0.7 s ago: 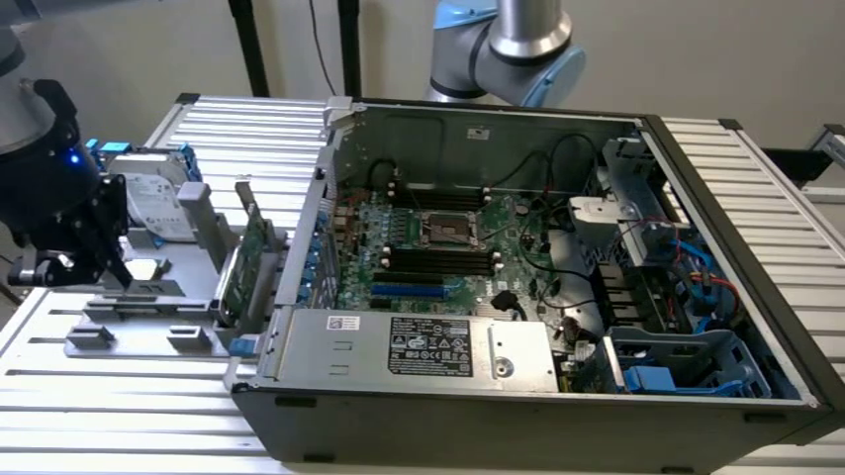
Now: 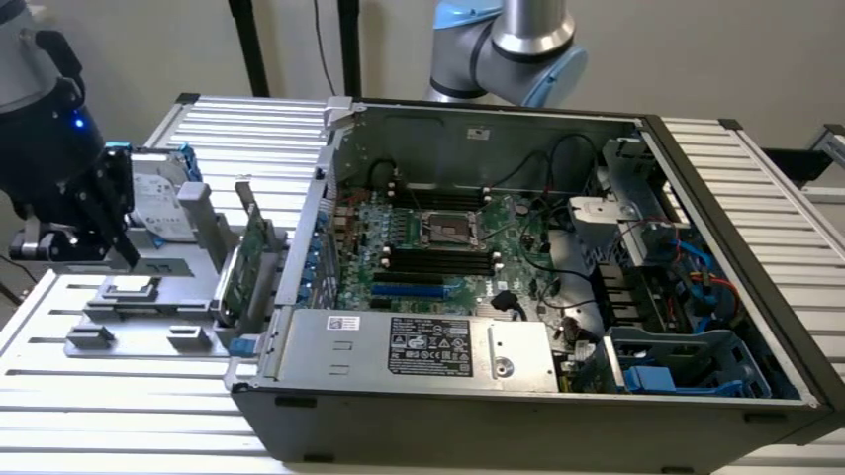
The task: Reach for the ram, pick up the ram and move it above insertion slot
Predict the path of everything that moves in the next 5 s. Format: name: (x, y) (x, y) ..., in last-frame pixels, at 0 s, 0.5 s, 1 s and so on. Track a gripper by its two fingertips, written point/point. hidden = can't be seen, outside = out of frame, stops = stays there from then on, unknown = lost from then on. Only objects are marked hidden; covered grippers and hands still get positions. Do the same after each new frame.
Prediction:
green RAM stick: (114, 267) (119, 250) (125, 235) (133, 224) (142, 216) (152, 208) (165, 201) (179, 193) (192, 186) (206, 178) (226, 175)
gripper: (137, 262)/(136, 265) (145, 245)/(143, 247) (154, 229)/(152, 232) (165, 218)/(164, 221) (176, 209)/(175, 211) (187, 200)/(186, 202) (199, 191)/(198, 194) (211, 183)/(210, 185) (224, 175)/(223, 178) (239, 169)/(238, 172) (260, 167)/(259, 169)

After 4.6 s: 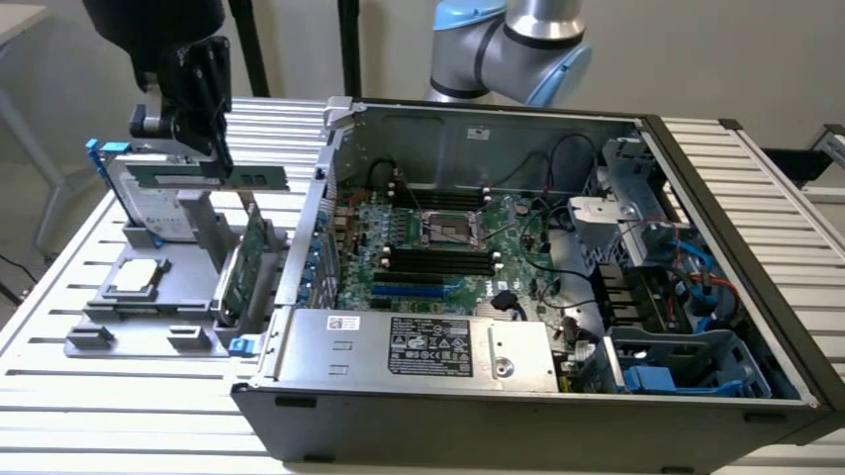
green RAM stick: (209, 177) (230, 175) (252, 172) (274, 170) (295, 168) (317, 165) (338, 163) (359, 159) (378, 156) (395, 152) (409, 148)
gripper: (243, 169)/(242, 171) (264, 166)/(264, 169) (286, 165)/(286, 167) (308, 163)/(308, 165) (330, 161)/(330, 163) (352, 159)/(352, 161) (374, 157)/(374, 159) (393, 154)/(393, 156) (411, 150)/(411, 152) (428, 146)/(428, 148) (443, 142)/(443, 144)

